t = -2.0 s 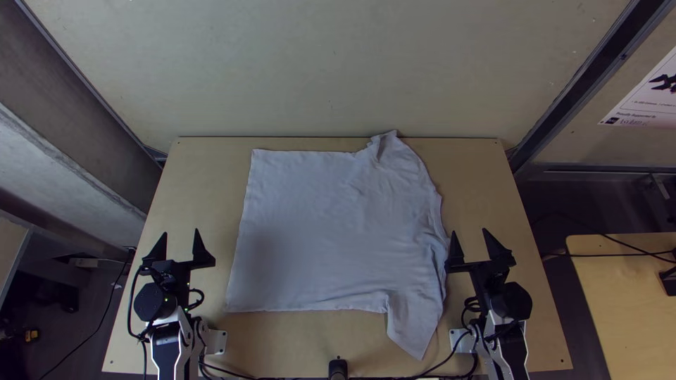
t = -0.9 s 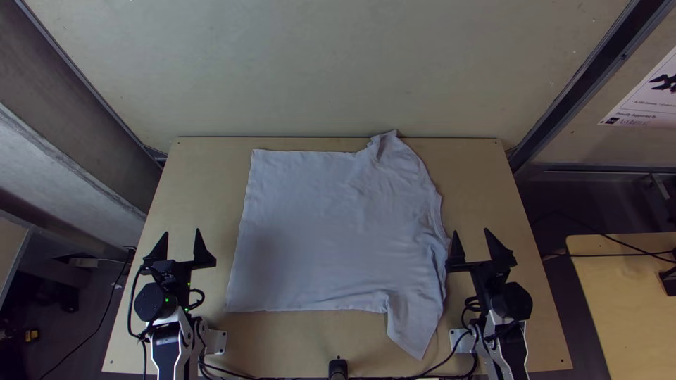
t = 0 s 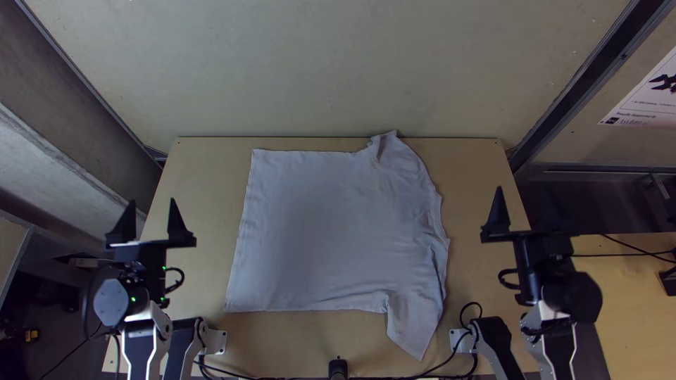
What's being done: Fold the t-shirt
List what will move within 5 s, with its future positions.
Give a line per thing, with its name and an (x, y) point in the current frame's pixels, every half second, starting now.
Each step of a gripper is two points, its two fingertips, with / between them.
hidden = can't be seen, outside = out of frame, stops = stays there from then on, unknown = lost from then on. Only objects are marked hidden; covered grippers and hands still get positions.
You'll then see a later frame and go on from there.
robot's left gripper: (137, 194)/(180, 193) (132, 128)/(175, 128) (172, 108)/(205, 102) (203, 124)/(230, 116) (228, 139)/(253, 134) (235, 150)/(259, 148) (234, 155)/(259, 155) (235, 157)/(259, 157) (235, 157)/(260, 157) (234, 156)/(259, 155) (240, 150)/(244, 149)
robot's right gripper: (495, 182)/(542, 179) (502, 114)/(551, 111) (473, 93)/(513, 92) (441, 115)/(473, 118) (429, 126)/(456, 131) (423, 131)/(449, 137) (421, 132)/(446, 138) (410, 142)/(434, 147) (396, 148)/(419, 151) (395, 149)/(418, 150) (411, 141)/(434, 145)

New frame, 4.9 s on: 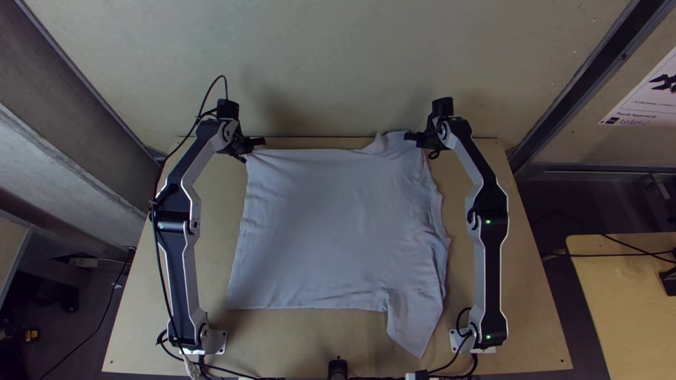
light grey t-shirt: (343, 232) (343, 234) (342, 240) (342, 245) (342, 251) stops
robot's left gripper: (241, 150)/(245, 149) (239, 154)/(243, 154) (234, 162)/(234, 162) (230, 182)/(230, 182) (235, 203)/(235, 203) (224, 209)/(250, 206) (216, 200)/(244, 197) (209, 232)/(238, 236) (209, 264)/(238, 272) (210, 264)/(238, 272) (207, 290)/(235, 299)
robot's right gripper: (409, 141)/(432, 144) (414, 149)/(439, 152) (418, 161)/(444, 163) (422, 182)/(451, 183) (424, 211)/(451, 212) (427, 220)/(455, 221) (446, 226)/(478, 230) (438, 279)/(471, 280) (425, 310)/(456, 309) (420, 316)/(450, 315) (417, 316)/(446, 312)

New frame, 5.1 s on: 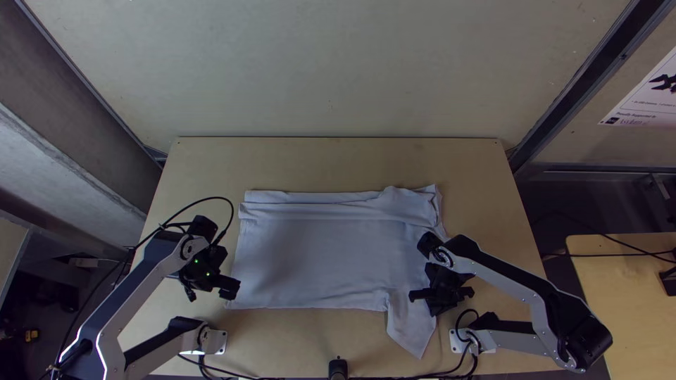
light grey t-shirt: (342, 254) (342, 254) (342, 254) (343, 250) (344, 238) (343, 229) (342, 224) (341, 218) stops
robot's left gripper: (207, 290)/(235, 299) (207, 295)/(233, 307) (213, 297)/(239, 312) (221, 274)/(247, 287) (215, 266)/(241, 277) (217, 244)/(244, 254) (220, 227)/(246, 235) (222, 209)/(247, 217) (224, 203)/(249, 211) (220, 196)/(242, 194) (214, 212)/(229, 202)
robot's right gripper: (416, 316)/(445, 312) (416, 315)/(445, 312) (415, 309)/(444, 307) (416, 297)/(445, 296) (431, 269)/(460, 271) (429, 249)/(457, 251) (424, 226)/(452, 228) (420, 213)/(447, 214) (432, 201)/(459, 201) (454, 176)/(486, 178) (457, 169)/(489, 176)

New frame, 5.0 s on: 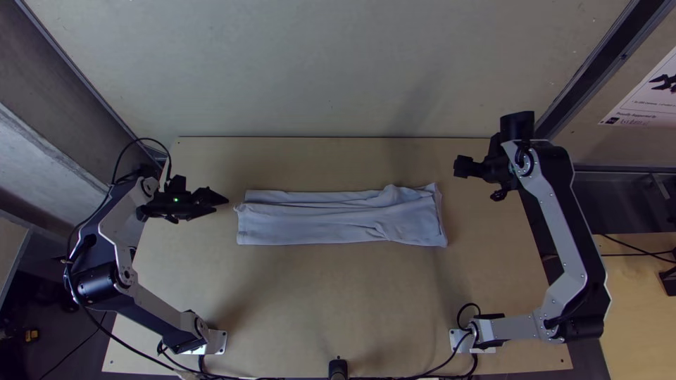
light grey t-shirt: (342, 216) (342, 216) (342, 216) (348, 216) (339, 216) (274, 215) (242, 213) (261, 212) (284, 213) (293, 215) (295, 215)
robot's left gripper: (214, 212)/(229, 202) (226, 222)/(239, 212) (254, 216)/(268, 209) (271, 213)/(292, 212) (255, 216)/(278, 215) (191, 207)/(218, 208) (159, 194)/(191, 201) (193, 181)/(224, 194) (245, 181)/(274, 194) (284, 193)/(311, 203) (331, 210)/(357, 210)
robot's right gripper: (457, 169)/(489, 176) (458, 172)/(491, 178) (458, 174)/(490, 181) (460, 174)/(493, 181) (456, 176)/(488, 183) (453, 171)/(485, 178) (455, 174)/(486, 181) (464, 179)/(496, 188) (471, 183)/(503, 193) (476, 192)/(508, 203) (474, 199)/(505, 209)

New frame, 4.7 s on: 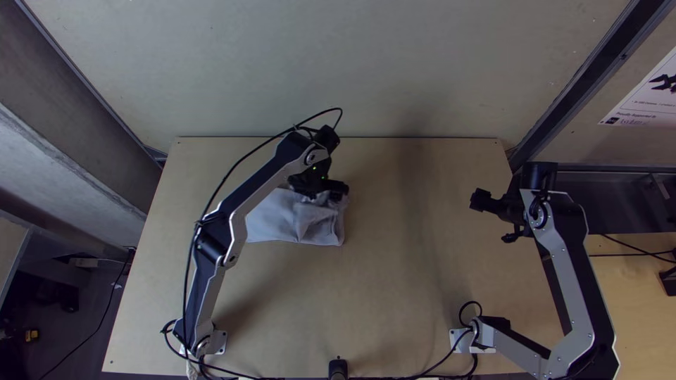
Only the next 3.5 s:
robot's left gripper: (312, 198)/(340, 203) (326, 203)/(352, 203) (275, 151)/(307, 157) (159, 111)/(205, 119) (99, 168)/(153, 166) (122, 211)/(171, 209) (162, 219)/(202, 218) (177, 230)/(212, 229)
robot's right gripper: (474, 200)/(505, 210) (474, 198)/(505, 208) (474, 173)/(508, 180) (539, 131)/(591, 134) (556, 193)/(612, 197) (517, 226)/(560, 230) (475, 230)/(507, 235) (471, 227)/(502, 233)

